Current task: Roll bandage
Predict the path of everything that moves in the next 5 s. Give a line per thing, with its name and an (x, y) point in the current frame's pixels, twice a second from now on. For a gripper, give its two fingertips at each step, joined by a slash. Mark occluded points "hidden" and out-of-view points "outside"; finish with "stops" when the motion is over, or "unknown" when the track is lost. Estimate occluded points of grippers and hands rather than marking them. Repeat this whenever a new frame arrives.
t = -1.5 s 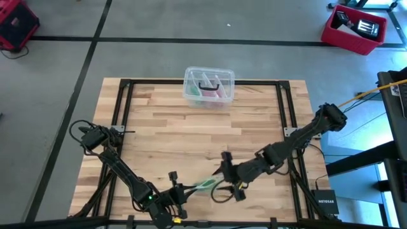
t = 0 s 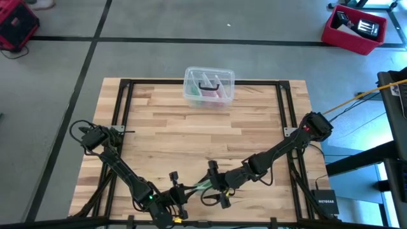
robot's left gripper: (197, 188)/(197, 189) (198, 187)/(199, 188) (199, 186)/(199, 187) (198, 186)/(199, 188) (199, 186)/(199, 189) (182, 186)/(184, 193) (189, 185)/(191, 192) (189, 184)/(191, 191) (194, 182)/(196, 188) stops
robot's right gripper: (202, 197)/(199, 182) (202, 197)/(198, 183) (201, 195)/(198, 185) (201, 189)/(200, 182) (201, 182)/(201, 181) (198, 181)/(198, 181) stops

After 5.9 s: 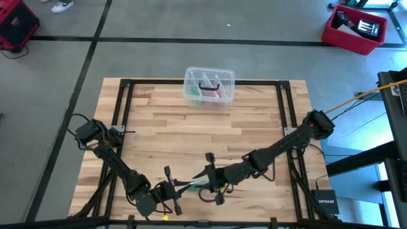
clear bag with green bandage: (201, 183) (199, 184) (199, 184) (199, 184) (198, 183) (197, 182) (197, 182) (200, 177) (205, 172) stops
robot's left gripper: (194, 183)/(194, 183) (194, 183)/(194, 183) (192, 183)/(192, 183) (191, 184)/(191, 184) (199, 182)/(199, 185) (197, 178)/(197, 184) (198, 177)/(199, 182) (196, 171)/(196, 171) (195, 173)/(195, 173) (200, 173)/(201, 179) (203, 176)/(203, 177)
robot's right gripper: (195, 186)/(193, 178) (189, 184)/(189, 181) (192, 182)/(191, 180) (198, 180)/(198, 179) (198, 180)/(198, 179) (198, 180)/(198, 179) (198, 180)/(198, 179) (197, 177)/(197, 175) (203, 176)/(203, 174) stops

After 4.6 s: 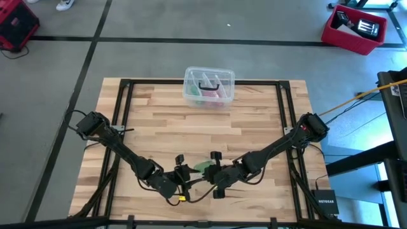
clear bag with green bandage: (205, 171) (206, 172) (209, 170) (209, 169) (209, 169) (207, 169) (207, 165) (207, 162) (207, 166) (207, 168) (207, 169)
robot's left gripper: (200, 172)/(201, 178) (203, 178)/(203, 178) (201, 192)/(201, 192) (201, 181)/(201, 182) (203, 174)/(203, 181) (206, 172)/(206, 175) (202, 167)/(202, 167) (194, 163)/(194, 163) (198, 164)/(199, 167) (191, 156)/(192, 165) (191, 139)/(193, 147)
robot's right gripper: (203, 176)/(203, 174) (203, 177)/(203, 175) (214, 174)/(213, 172) (210, 176)/(210, 175) (209, 177)/(209, 175) (208, 176)/(208, 175) (208, 173)/(208, 172) (221, 166)/(221, 165) (224, 168)/(224, 161) (223, 156)/(223, 144) (216, 138)/(217, 127)

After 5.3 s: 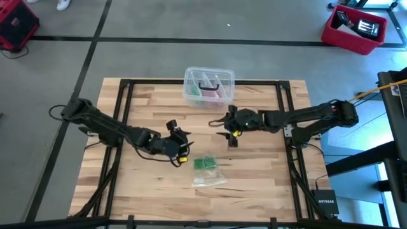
robot's left gripper: (191, 135)/(193, 143) (178, 117)/(181, 124) (176, 119)/(179, 125) (177, 120)/(180, 126) stops
robot's right gripper: (216, 133)/(217, 122) (214, 115)/(216, 104) (214, 108)/(216, 97) (210, 107)/(211, 96) (211, 106)/(211, 96) (213, 107)/(213, 97) (212, 107)/(212, 97) (211, 107)/(212, 97) (211, 107)/(212, 97) (211, 106)/(211, 96) (211, 100)/(211, 96)

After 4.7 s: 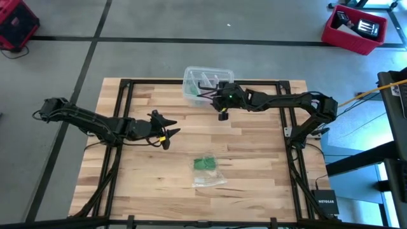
clear lid with black handle: (208, 84) (208, 84) (206, 86) (207, 91) (227, 119) (233, 128) (238, 138) stops
robot's left gripper: (177, 123)/(180, 129) (177, 123)/(180, 129) (177, 123)/(180, 129) (176, 123)/(179, 130) (176, 123)/(179, 130) (176, 127)/(179, 133) (178, 133)/(180, 140) (184, 142)/(185, 149) (185, 153)/(186, 160) (186, 154)/(186, 162) (191, 158)/(192, 166)
robot's right gripper: (211, 104)/(211, 96) (212, 100)/(212, 97) (210, 101)/(210, 97) (208, 100)/(208, 97) (233, 132)/(233, 128) (244, 155)/(244, 151) (245, 158)/(245, 152) (246, 167)/(243, 155) (235, 177)/(228, 168) (235, 176)/(228, 168) (237, 174)/(230, 167)

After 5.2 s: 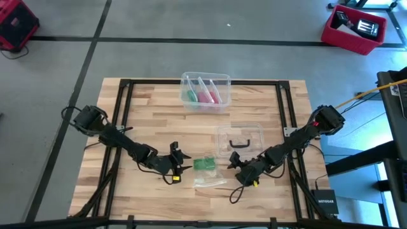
clear bag with green bandage: (207, 170) (207, 170) (205, 169) (204, 162) (207, 145) (217, 106) (222, 90) (222, 88) (221, 88) (223, 90) (221, 93)
robot's left gripper: (191, 159)/(192, 166) (192, 155)/(193, 163) (192, 155)/(193, 163) (189, 151)/(191, 159) (178, 143)/(180, 150) (179, 130)/(182, 138) (177, 122)/(179, 129) stops
robot's right gripper: (235, 174)/(228, 167) (222, 176)/(216, 169) (215, 176)/(213, 173) (211, 170)/(211, 169) (210, 148)/(210, 148) (221, 108)/(221, 108) (230, 79)/(230, 79) (224, 78)/(224, 78) (220, 85)/(221, 84) (219, 90)/(223, 84) (220, 85)/(225, 81)

